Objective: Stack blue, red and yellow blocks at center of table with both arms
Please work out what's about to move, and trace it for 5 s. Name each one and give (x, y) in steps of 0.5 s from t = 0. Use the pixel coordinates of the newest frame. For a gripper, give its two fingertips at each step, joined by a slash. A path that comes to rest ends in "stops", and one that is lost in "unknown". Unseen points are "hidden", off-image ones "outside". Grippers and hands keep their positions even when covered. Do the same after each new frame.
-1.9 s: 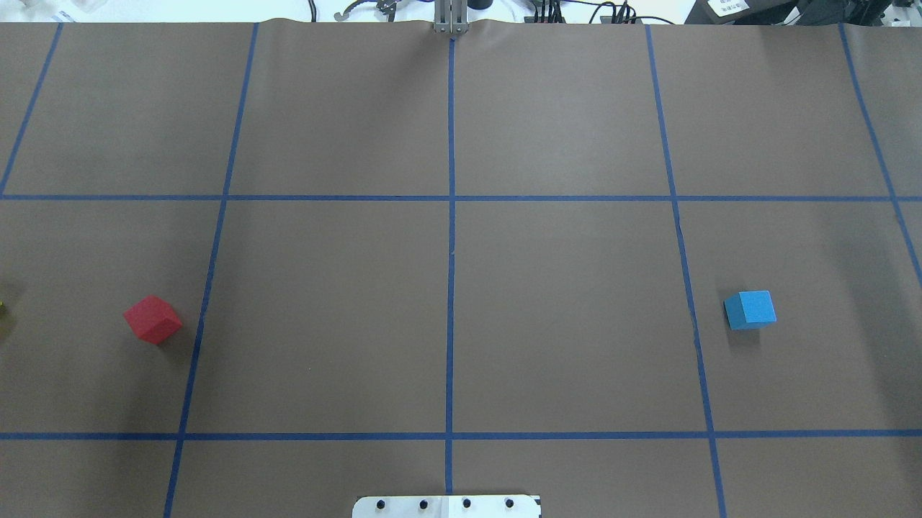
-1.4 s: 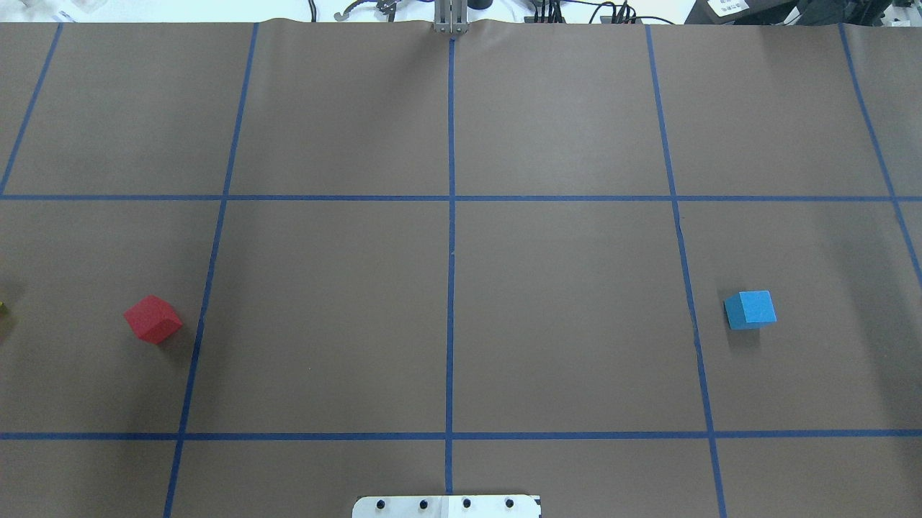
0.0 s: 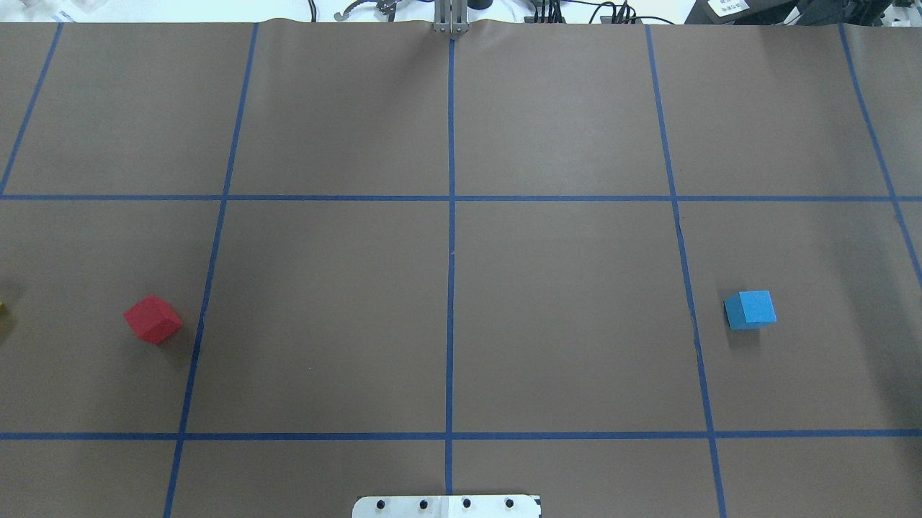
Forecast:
blue block: (749, 309) (749, 309) (749, 309) (749, 309) (749, 309) (745, 308) (697, 288) (591, 250) (482, 235) (453, 243) (449, 246)
robot's right gripper: outside (906, 208)/outside (788, 258)/(846, 257) (750, 301)/(803, 295) (738, 315)/(789, 307) (731, 318)/(769, 311) (683, 295)/(710, 290) (579, 251)/(608, 248) (460, 233)/(490, 235) (432, 250)/(465, 252) (421, 240)/(473, 242)

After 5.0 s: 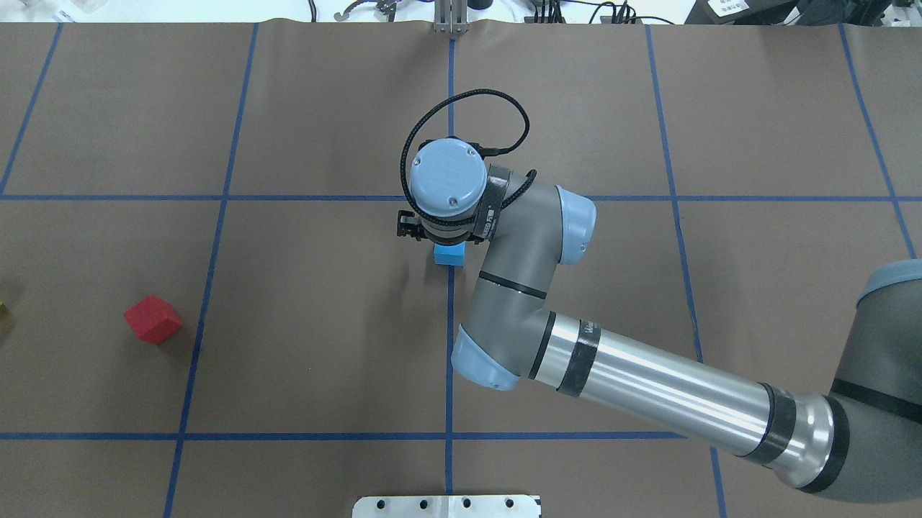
red block: (153, 319) (153, 319) (153, 319) (153, 319) (153, 319) (157, 320) (163, 321) (183, 303) (283, 251) (392, 224) (426, 224)
robot's left gripper: outside outside outside (50, 212)/(87, 244) (129, 275)/(163, 309) (146, 304)/(177, 340) (159, 315)/(179, 338) (170, 294)/(191, 313) (272, 237)/(303, 246) (403, 215)/(436, 219) (436, 220)/(468, 223)
robot's right gripper: (422, 234)/(474, 237) (488, 133)/(543, 139) (673, 75)/(731, 70) (869, 86)/outside outside outside outside outside outside stops

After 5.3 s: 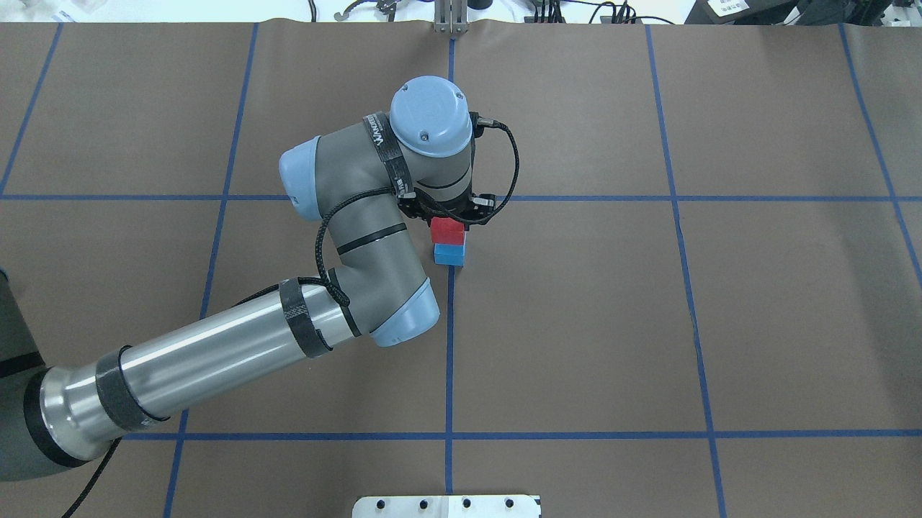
robot's left gripper: (434, 222)/(465, 225) (434, 226)/(465, 229) (435, 229)/(467, 232) (434, 230)/(465, 234) (424, 225)/(472, 231) (403, 221)/(460, 231) (250, 195)/(301, 219) (17, 181)/(61, 216) outside outside outside

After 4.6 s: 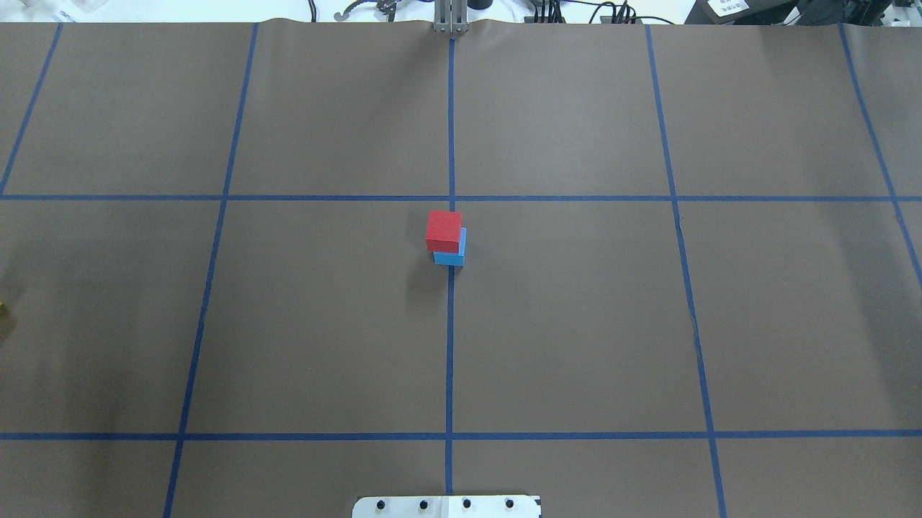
yellow block: (0, 307) (0, 307) (0, 307) (0, 307) (2, 303) (33, 279) (116, 221) (247, 197) (404, 213) (442, 229) (446, 231)
robot's left gripper: outside outside outside outside outside (2, 276)/(24, 290) (78, 207)/(105, 218) (238, 193)/(270, 200) (394, 212)/(427, 214) (427, 228)/(460, 231) (430, 231)/(463, 234)

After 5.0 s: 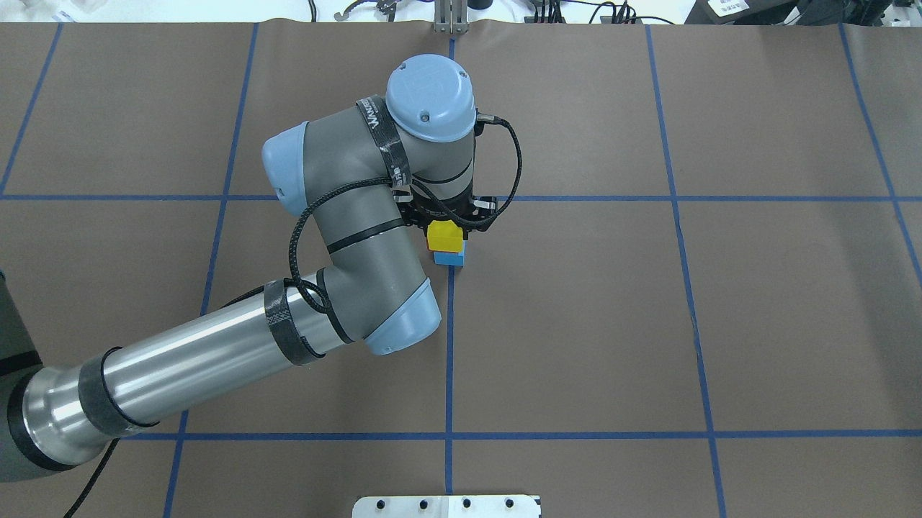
robot's left gripper: (430, 231)/(463, 234) (428, 226)/(460, 228) (426, 224)/(459, 226) (419, 222)/(468, 226) (413, 212)/(471, 217) (345, 168)/(406, 178) (128, 120)/(184, 143) outside outside outside outside

